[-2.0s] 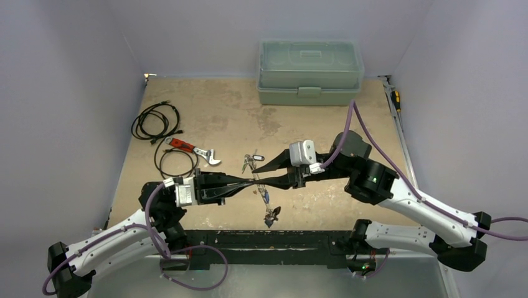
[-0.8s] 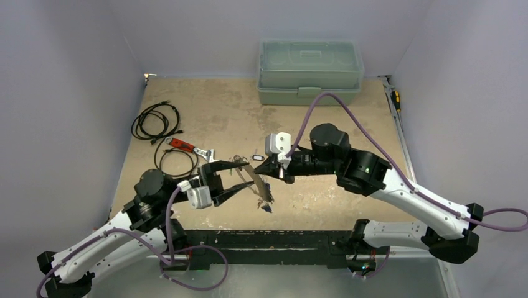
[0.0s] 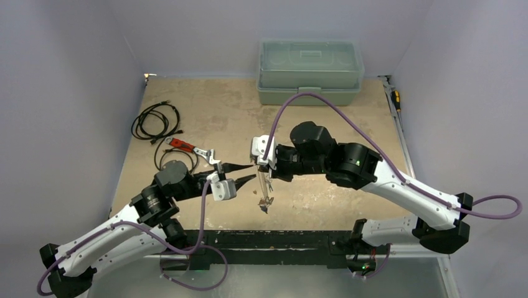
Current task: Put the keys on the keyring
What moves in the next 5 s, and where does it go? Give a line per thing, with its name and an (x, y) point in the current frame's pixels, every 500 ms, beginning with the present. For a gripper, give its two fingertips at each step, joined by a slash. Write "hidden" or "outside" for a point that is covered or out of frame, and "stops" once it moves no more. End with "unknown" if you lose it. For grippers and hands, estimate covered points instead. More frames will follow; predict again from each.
robot's left gripper: (254, 167)/(256, 174) (258, 169)/(259, 176) (260, 173)/(261, 177) (260, 175)/(260, 176) (258, 175)/(258, 176) (252, 174)/(252, 175) (252, 176)/(252, 178) (254, 177)/(254, 178) (254, 177)/(254, 179) (252, 174)/(254, 185) (245, 167)/(247, 179)
robot's right gripper: (259, 168)/(259, 168) (258, 171)/(258, 171) (256, 173)/(256, 173) (255, 176)/(255, 176) (258, 175)/(260, 156) (259, 178)/(259, 165) (252, 179)/(251, 169) (251, 180)/(250, 173) (249, 176)/(249, 176) (250, 176)/(250, 176) (251, 171)/(251, 171)

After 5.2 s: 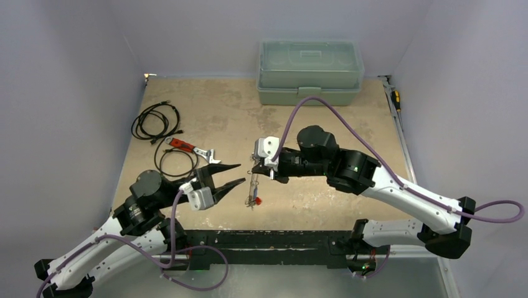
robot's left gripper: (243, 166)/(246, 178) (251, 165)/(253, 174) (255, 169)/(256, 170) (257, 168)/(257, 169) (249, 168)/(250, 170) (250, 173)/(251, 174) (250, 173)/(250, 174) (250, 173)/(250, 175) (249, 173)/(250, 174) (249, 173)/(249, 174) (240, 157)/(249, 181)
robot's right gripper: (252, 170)/(252, 170) (252, 168)/(252, 168) (254, 169)/(254, 169) (255, 176)/(257, 157) (260, 175)/(261, 163) (253, 176)/(254, 168) (253, 172)/(254, 163) (251, 174)/(251, 165) (249, 174)/(249, 170) (248, 173)/(248, 173) (250, 167)/(250, 167)

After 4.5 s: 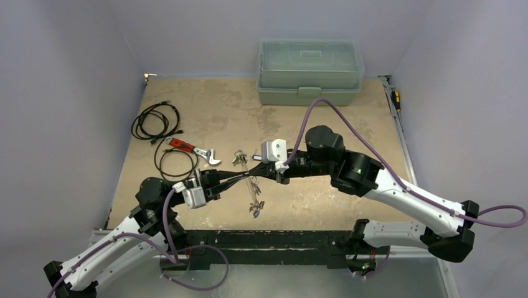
metal keyring holder with keys: (249, 182) (254, 172) (258, 164) (255, 168) (272, 167) (285, 168) (278, 176) (281, 177) (281, 180) stops
robot's left gripper: (249, 173)/(249, 174) (241, 157)/(249, 181) (226, 143)/(241, 163) (210, 129)/(231, 139) (210, 120)/(231, 124) (232, 133)/(249, 136) (239, 144)/(252, 145) (245, 149)/(252, 150) (247, 155)/(252, 156) (249, 157)/(252, 157) (251, 156)/(252, 156)
robot's right gripper: (248, 173)/(248, 173) (250, 168)/(250, 168) (259, 154)/(259, 154) (262, 155)/(262, 155) (278, 153)/(278, 153) (290, 160)/(290, 160) (282, 170)/(282, 170) stops

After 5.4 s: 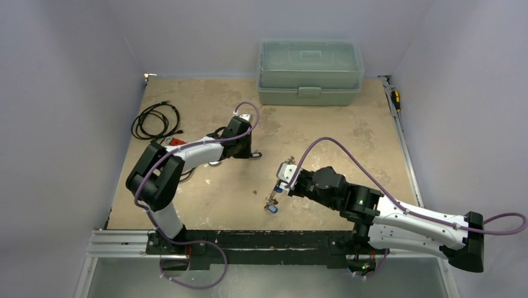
metal keyring holder with keys: (280, 181) (280, 182) (280, 182) (277, 180) (270, 173) (267, 166) (266, 164) stops
key with black tag: (255, 155) (250, 158) (251, 157) (253, 151) (259, 145) (261, 143) stops
robot's left gripper: (250, 154)/(251, 154) (248, 152)/(248, 152) (247, 155)/(248, 156) (251, 145)/(252, 145) (255, 138)/(256, 138) (257, 135)/(258, 135) (259, 139)/(260, 138) (260, 141)/(261, 140) stops
robot's right gripper: (281, 173)/(281, 173) (281, 173)/(281, 173) (281, 173)/(281, 173) (280, 173)/(280, 173) (272, 165)/(272, 165) (269, 155)/(269, 155) (263, 154)/(263, 154) (262, 153)/(262, 153) (262, 152)/(262, 152) stops

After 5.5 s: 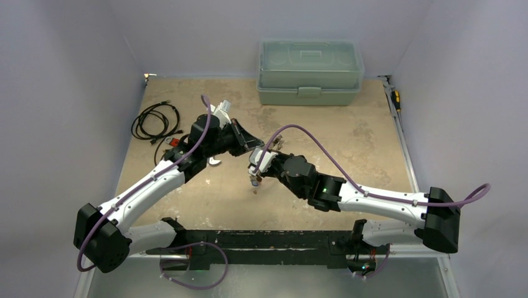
metal keyring holder with keys: (264, 161) (264, 161) (265, 162) (266, 162) (266, 161) (267, 160) (271, 158) (275, 158) (269, 171) (264, 184) (262, 186)
key with black tag: (264, 147) (264, 147) (264, 147) (264, 146) (263, 145) hidden hidden (273, 153) (266, 166) (261, 177) (260, 179)
robot's left gripper: (262, 143)/(263, 143) (262, 144)/(263, 143) (262, 143)/(263, 143) (261, 143)/(262, 142) (259, 143)/(263, 140) (254, 142)/(264, 137) (241, 130)/(252, 131) (240, 129)/(249, 140) (252, 155)/(255, 169) (256, 166)/(257, 176) (259, 169)/(259, 178)
robot's right gripper: (265, 148)/(265, 148) (265, 149)/(265, 149) (266, 149)/(266, 149) (267, 148)/(267, 148) (266, 148)/(266, 148) (267, 148)/(267, 148) (271, 145)/(271, 145) (276, 146)/(276, 146) (269, 160)/(269, 160) (264, 172)/(264, 172) (262, 174)/(262, 174)

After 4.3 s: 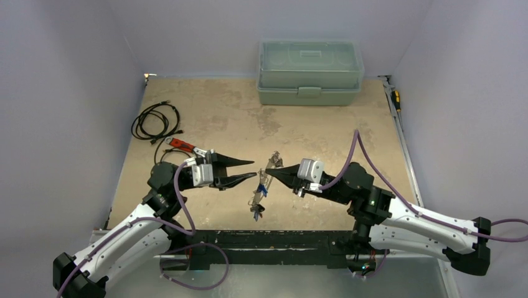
robot's left gripper: (255, 163)/(256, 172) (258, 169)/(259, 178) (259, 170)/(260, 178) (260, 171)/(261, 181) (261, 173)/(261, 180) stops
robot's right gripper: (266, 170)/(266, 170) (263, 173)/(263, 173) (262, 175)/(262, 175) (262, 175)/(262, 175) (262, 174)/(262, 174) (261, 174)/(261, 174) (261, 175)/(261, 174) (263, 177)/(267, 158) (257, 180)/(259, 163) (254, 180)/(255, 169) (257, 178)/(257, 173)

